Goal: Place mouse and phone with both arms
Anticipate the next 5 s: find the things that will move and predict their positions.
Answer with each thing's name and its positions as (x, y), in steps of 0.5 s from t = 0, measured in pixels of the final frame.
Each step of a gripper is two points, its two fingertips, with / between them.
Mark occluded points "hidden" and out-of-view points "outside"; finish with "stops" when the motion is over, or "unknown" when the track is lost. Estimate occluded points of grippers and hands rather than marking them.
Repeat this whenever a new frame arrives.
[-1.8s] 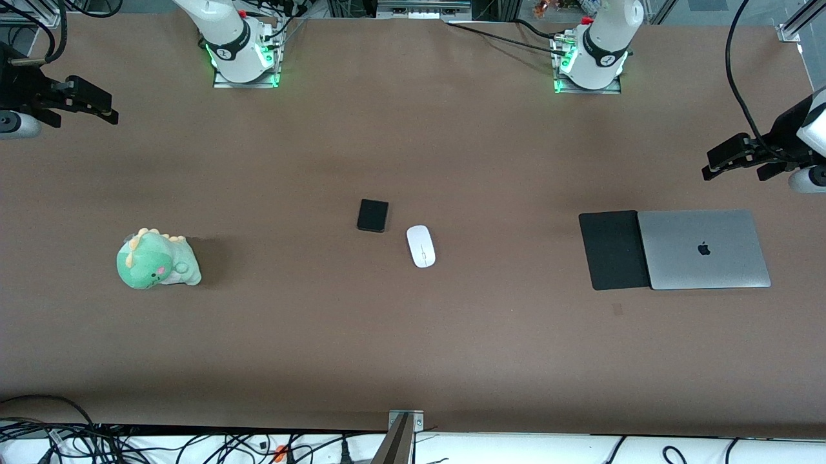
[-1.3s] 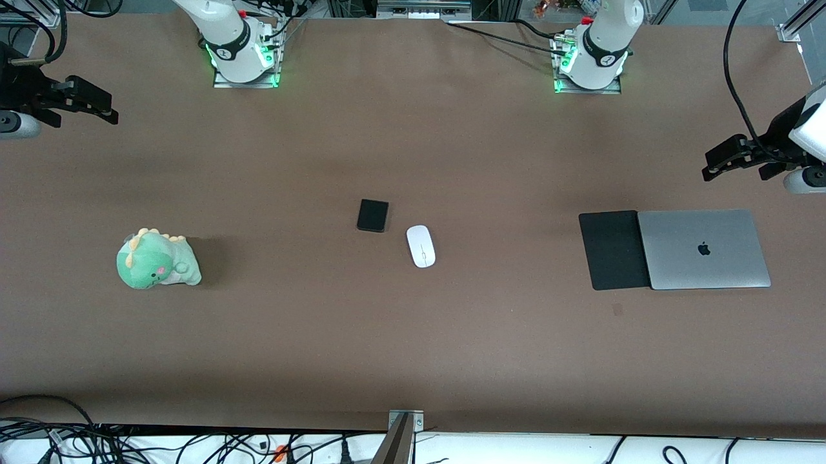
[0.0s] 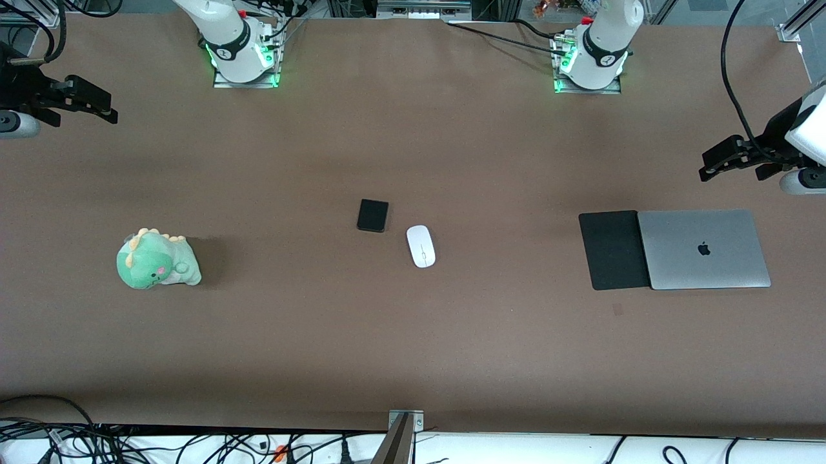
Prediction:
robot's left gripper: (703, 176)/(756, 174) (698, 177)/(750, 176) (698, 177)/(749, 176) (697, 178)/(749, 177) (652, 195)/(700, 190) (564, 228)/(606, 220) (471, 245)/(508, 237) (421, 245)/(456, 237) (407, 249)/(440, 240) (408, 250)/(439, 241) (412, 250)/(434, 244)

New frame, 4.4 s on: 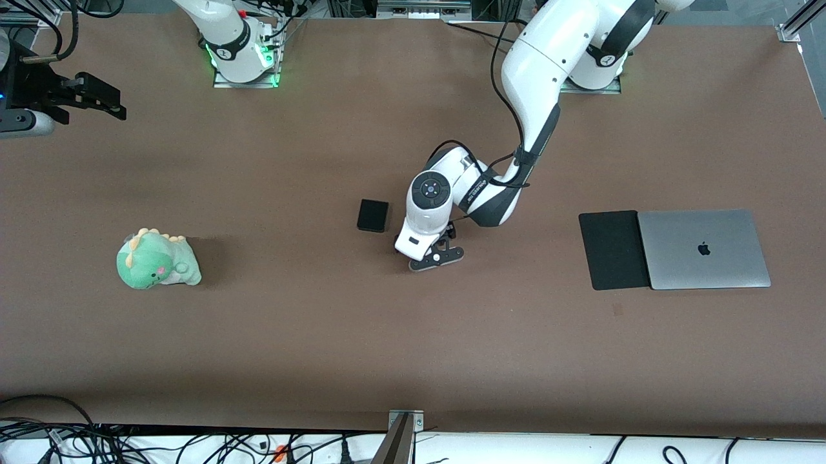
white computer mouse: hidden hidden hidden (488, 273) (574, 278) (600, 261) (605, 250) (607, 250) (615, 250) stops
robot's left gripper: (407, 250)/(439, 241) (410, 250)/(437, 243) (413, 254)/(434, 248) (461, 274)/(483, 266) (565, 288)/(589, 283) (590, 265)/(613, 263) (595, 252)/(617, 251) (595, 252)/(617, 251) (605, 253)/(628, 252) (607, 262)/(642, 262) (653, 255)/(696, 255)
robot's right gripper: (70, 119)/(122, 115) (70, 118)/(122, 115) (70, 118)/(122, 114) (71, 119)/(123, 115) (129, 142)/(177, 141) (227, 186)/(269, 192) (294, 212)/(331, 221) (328, 217)/(363, 227) (347, 215)/(379, 222) (352, 217)/(385, 223) (355, 215)/(387, 220)

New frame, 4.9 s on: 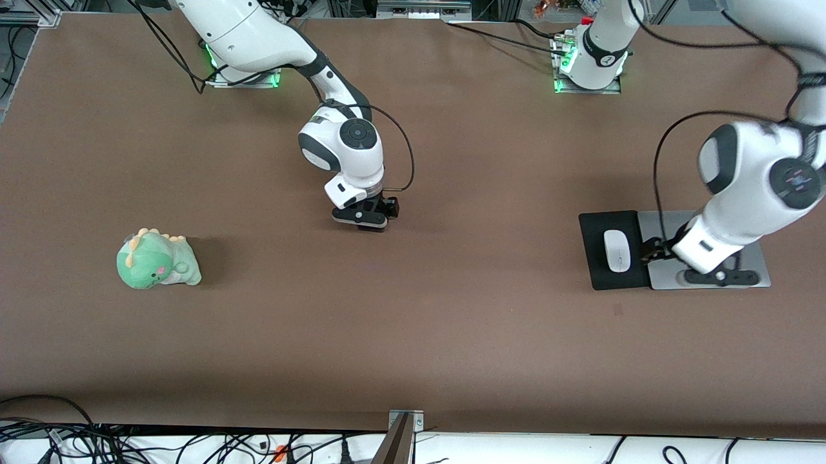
small black phone: (373, 215) (373, 215) (368, 219) (354, 229) (316, 233) (272, 236) (234, 239) (237, 240) stops
robot's left gripper: (642, 262)/(684, 263) (692, 191)/(743, 191) (708, 178)/(763, 180) (712, 184)/(765, 185) stops
robot's right gripper: (354, 216)/(385, 221) (359, 214)/(391, 218) (362, 216)/(388, 219) (347, 224)/(374, 226) (292, 240)/(322, 240) (228, 241)/(259, 239) (220, 238)/(248, 236) (230, 244)/(257, 241) (216, 251)/(249, 248) (184, 246)/(222, 245) (151, 215)/(192, 214)

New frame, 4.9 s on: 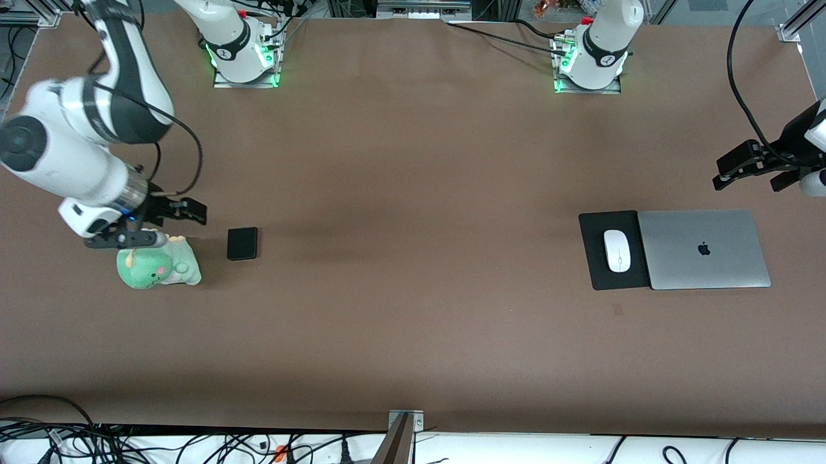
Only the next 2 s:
robot's right gripper: (162, 223)/(202, 221) (93, 170)/(139, 172) (56, 137)/(106, 140) (33, 134)/(86, 138) (38, 134)/(91, 137)

